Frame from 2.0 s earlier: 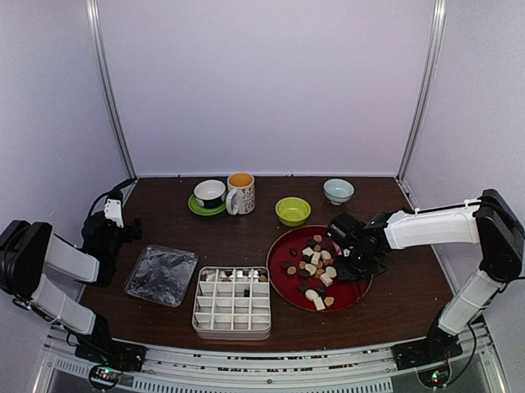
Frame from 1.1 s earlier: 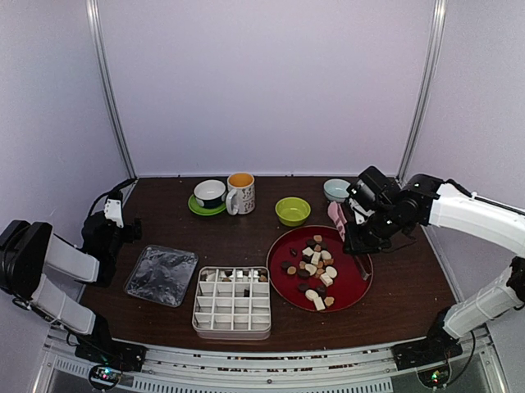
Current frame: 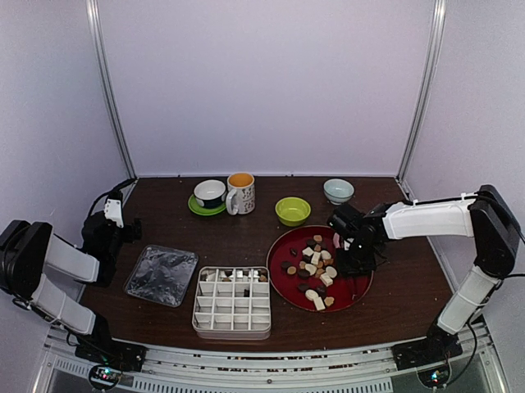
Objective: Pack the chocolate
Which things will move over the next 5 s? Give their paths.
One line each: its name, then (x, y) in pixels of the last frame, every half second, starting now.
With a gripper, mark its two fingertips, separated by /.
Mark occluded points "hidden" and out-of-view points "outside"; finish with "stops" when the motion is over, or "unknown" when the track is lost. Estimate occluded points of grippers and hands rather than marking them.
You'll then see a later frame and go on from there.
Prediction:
pink-tipped metal tongs: (347, 264) (347, 250) (348, 259) (334, 258) (328, 263) (327, 267) (327, 269) (325, 263) (324, 258) (326, 255) (324, 262)
white square chocolate: (316, 258) (316, 258) (316, 258) (316, 258) (316, 258) hidden hidden hidden (306, 250) (308, 248) hidden
robot's right gripper: (342, 274)/(351, 274) (343, 264)/(351, 263) (342, 272)/(352, 271) (330, 270)/(341, 269) (324, 275)/(336, 275) (325, 282)/(337, 281) (324, 279)/(332, 279) (315, 267)/(322, 265) (323, 271)/(332, 268) (328, 261)/(339, 257) (323, 263)/(335, 259)

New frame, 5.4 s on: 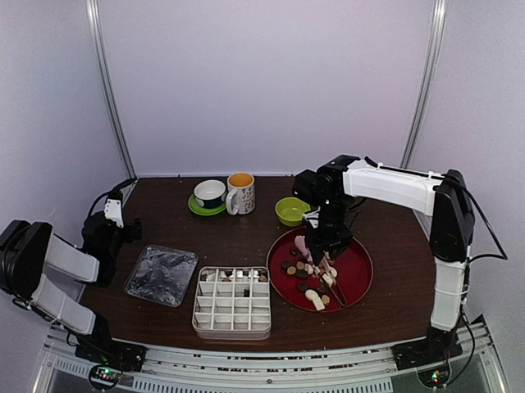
pink-tipped metal tongs: (322, 268) (322, 267) (322, 267) (322, 267) (322, 267) (322, 267) (322, 267) (322, 267) (323, 265) (335, 255) (343, 260)
robot's right gripper: (317, 264)/(331, 259) (323, 258)/(347, 251) (321, 234)/(353, 226) (317, 228)/(347, 222) (327, 247)/(350, 243) (326, 254)/(346, 252) (328, 271)/(348, 269) (323, 287)/(339, 282) (325, 281)/(334, 278) (337, 265)/(344, 262) (358, 286)/(366, 282)

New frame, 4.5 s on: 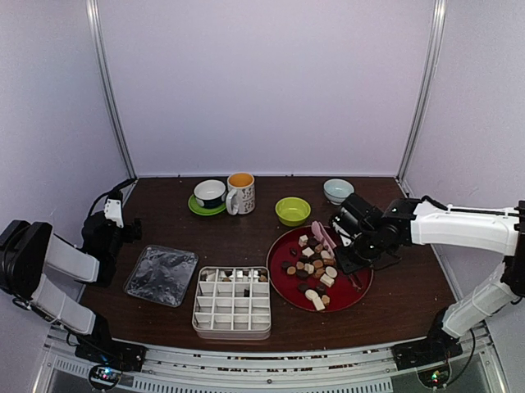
pink-tipped metal tongs: (336, 254) (343, 260) (350, 267) (356, 271) (357, 269) (359, 267) (362, 267) (366, 276) (370, 285) (366, 292) (361, 299)
robot's right gripper: (339, 266)/(346, 263) (359, 286)/(367, 283) (354, 286)/(365, 283) (348, 285)/(367, 280) (347, 284)/(368, 278) (348, 286)/(362, 282) (359, 276)/(367, 273) (363, 281)/(371, 277) (372, 298)/(380, 292) (369, 305)/(377, 298) (365, 312)/(373, 304)

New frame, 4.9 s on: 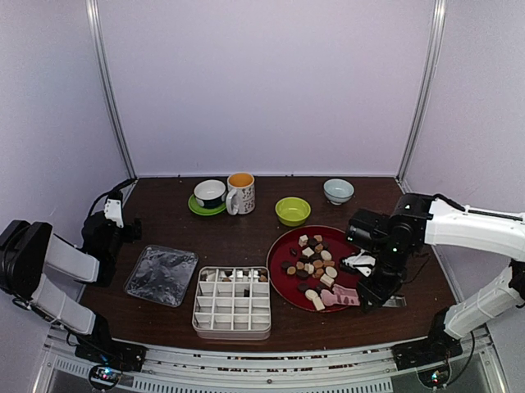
pink-tipped metal tongs: (362, 299) (359, 298) (358, 297) (357, 292) (352, 279) (347, 269) (336, 265) (325, 261) (319, 269) (338, 281) (350, 289)
robot's right gripper: (365, 312)/(373, 305) (363, 313)/(371, 305) (363, 310)/(371, 302) (361, 305)/(367, 300) (358, 289)/(363, 284) (352, 282)/(358, 278) (342, 275)/(347, 271) (327, 273)/(333, 269) (315, 279)/(321, 275) (356, 295)/(364, 290) (353, 305)/(362, 299)

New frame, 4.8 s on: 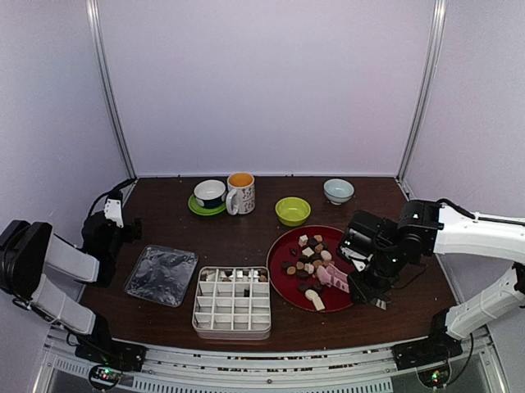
pink-tipped metal tongs: (350, 288) (349, 290) (348, 291) (348, 290) (348, 289) (349, 288) (349, 286) (349, 286) (319, 283) (301, 290) (306, 286)
tan round chocolate: hidden hidden hidden hidden hidden hidden (324, 281) (322, 282) (281, 278) (263, 287) (261, 291)
robot's right gripper: (353, 300)/(362, 295) (353, 306)/(363, 301) (349, 302)/(359, 296) (350, 301)/(358, 295) (352, 300)/(359, 296) (355, 300)/(360, 297) (355, 296)/(360, 292) (353, 296)/(357, 293) (322, 295)/(326, 293) (303, 304)/(307, 301) (298, 305)/(306, 299)

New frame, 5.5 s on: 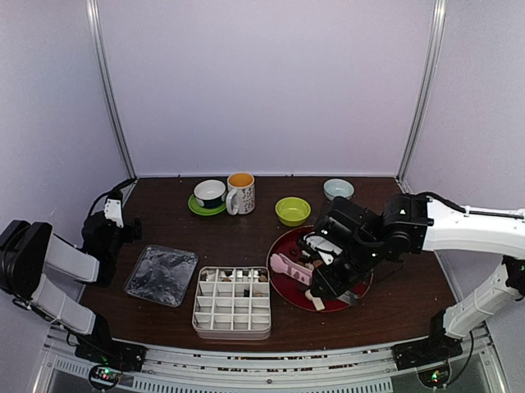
pink-tipped metal tongs: (313, 280) (342, 284) (367, 290) (359, 290) (351, 291) (353, 286) (354, 280) (351, 278) (354, 283) (360, 288) (366, 295)
robot's right gripper: (313, 293)/(321, 288) (355, 297)/(363, 293) (367, 302)/(377, 297) (359, 303)/(370, 299) (352, 301)/(363, 296) (354, 299)/(360, 296) (356, 289)/(361, 286) (354, 288)/(358, 285) (355, 292)/(360, 289) (362, 298)/(367, 295) (368, 304)/(374, 301)

